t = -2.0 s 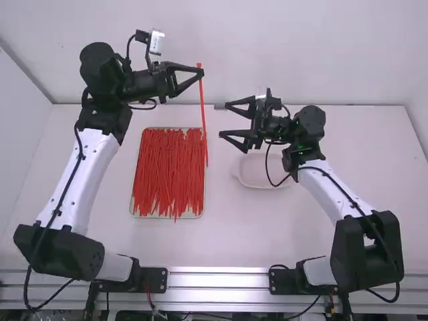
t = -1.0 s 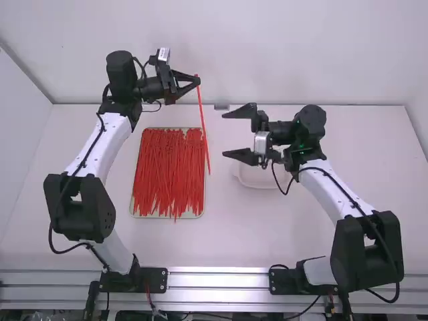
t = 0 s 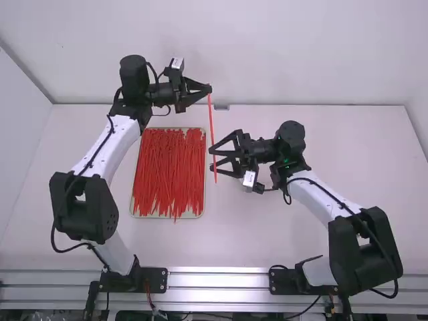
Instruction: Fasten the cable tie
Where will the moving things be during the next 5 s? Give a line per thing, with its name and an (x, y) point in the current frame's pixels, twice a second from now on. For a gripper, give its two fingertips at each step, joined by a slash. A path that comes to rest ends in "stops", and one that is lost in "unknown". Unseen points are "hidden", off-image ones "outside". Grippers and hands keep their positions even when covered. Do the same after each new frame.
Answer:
robot's right gripper: (211, 168)/(210, 151) (210, 163)/(210, 158) (211, 166)/(210, 162) (211, 167)/(211, 165) (210, 163)/(210, 161) (210, 162)/(210, 162) (210, 162)/(210, 162) (210, 160)/(210, 160) (211, 160)/(211, 160) (212, 162)/(212, 162) (211, 166)/(211, 166)

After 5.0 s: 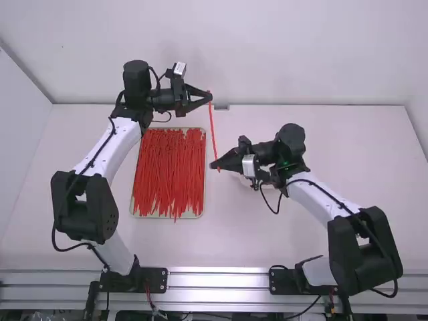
red cable tie: (213, 131) (208, 128) (209, 116) (205, 122) (201, 128) (199, 131) stops
robot's left gripper: (211, 96)/(211, 96) (211, 94)/(211, 94) (211, 80)/(211, 80) (210, 94)/(210, 94) (204, 101)/(204, 101) (203, 113)/(203, 113) stops
robot's right gripper: (211, 166)/(211, 166) (202, 153)/(202, 153) (205, 136)/(205, 136) (199, 133)/(199, 133) (195, 135)/(195, 135) (191, 135)/(191, 135) (192, 133)/(192, 133) stops

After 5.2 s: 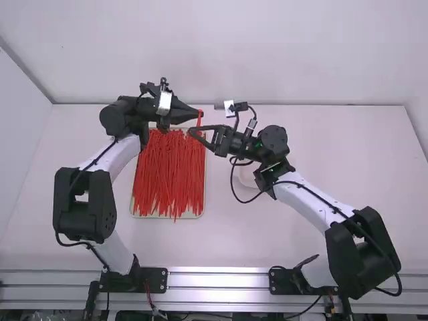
red cable tie: (198, 130) (199, 131) (203, 129) (208, 128) (210, 128) (212, 128) (213, 128) (213, 128) (213, 127) (212, 125) (209, 124)
robot's left gripper: (203, 114)/(203, 114) (203, 118)/(203, 118) (208, 120)/(208, 120) (213, 119)/(213, 119) (216, 119)/(216, 119) (216, 119)/(216, 119) (217, 119)/(217, 119) (218, 118)/(218, 118) (217, 117)/(217, 117) (215, 115)/(215, 115) (213, 113)/(213, 113)
robot's right gripper: (191, 130)/(191, 130) (193, 128)/(193, 128) (198, 124)/(198, 124) (204, 123)/(204, 123) (208, 122)/(208, 122) (210, 119)/(210, 119) (211, 118)/(211, 118) (211, 118)/(211, 118) (210, 118)/(210, 118) (211, 116)/(211, 116) (208, 118)/(208, 118)

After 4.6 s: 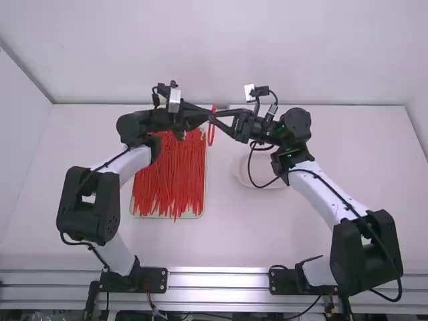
red cable tie: (212, 125) (208, 123) (207, 123) (208, 125) (209, 126) (210, 129) (211, 129) (211, 129) (207, 132) (208, 137) (207, 137)
robot's left gripper: (215, 114)/(215, 114) (213, 112)/(213, 112) (213, 112)/(213, 112) (215, 115)/(215, 115) (213, 120)/(213, 120) (214, 122)/(214, 122) (215, 122)/(215, 122) (214, 123)/(214, 123) (210, 123)/(210, 123) (211, 133)/(211, 133) (208, 132)/(208, 132)
robot's right gripper: (210, 116)/(211, 115) (206, 119)/(206, 119) (203, 120)/(203, 120) (205, 119)/(205, 119) (204, 125)/(204, 125) (207, 124)/(207, 124) (209, 122)/(209, 122) (209, 124)/(209, 123) (209, 125)/(209, 122) (223, 108)/(224, 106) (215, 115)/(215, 113)

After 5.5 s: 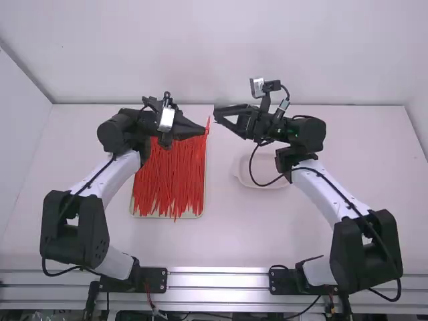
red cable tie: (205, 136) (205, 137) (206, 137) (209, 135) (212, 131) (216, 128) (216, 128) (215, 121) (213, 109) (214, 104) (214, 99)
robot's left gripper: (208, 131)/(208, 131) (209, 133)/(209, 133) (209, 133)/(209, 133) (211, 134)/(211, 134) (211, 138)/(211, 138) (210, 149)/(210, 149) (210, 150)/(210, 150) (209, 153)/(209, 153) (208, 129)/(208, 129) (208, 125)/(208, 125) (208, 125)/(208, 125)
robot's right gripper: (216, 116)/(215, 112) (207, 122)/(205, 119) (206, 120)/(206, 120) (213, 117)/(213, 117) (220, 109)/(220, 109) (224, 93)/(224, 93) (227, 89)/(226, 87) (253, 80)/(252, 74) (238, 112)/(234, 97) (220, 120)/(219, 107) (208, 116)/(207, 104)

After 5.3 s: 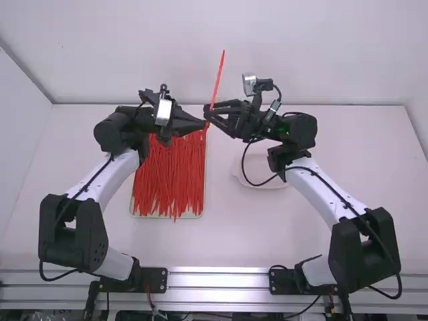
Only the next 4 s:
red cable tie: (214, 96) (219, 92) (235, 106) (257, 120) (260, 130) (263, 140) (263, 147) stops
robot's left gripper: (208, 125)/(208, 125) (208, 119)/(207, 128) (194, 103)/(194, 122) (184, 132)/(199, 134) (164, 151)/(186, 150) (171, 151)/(189, 153) stops
robot's right gripper: (206, 114)/(206, 108) (211, 113)/(211, 113) (228, 125)/(228, 125) (251, 135)/(251, 135) (254, 145)/(254, 145) (265, 151)/(265, 151) (260, 161)/(260, 161) stops

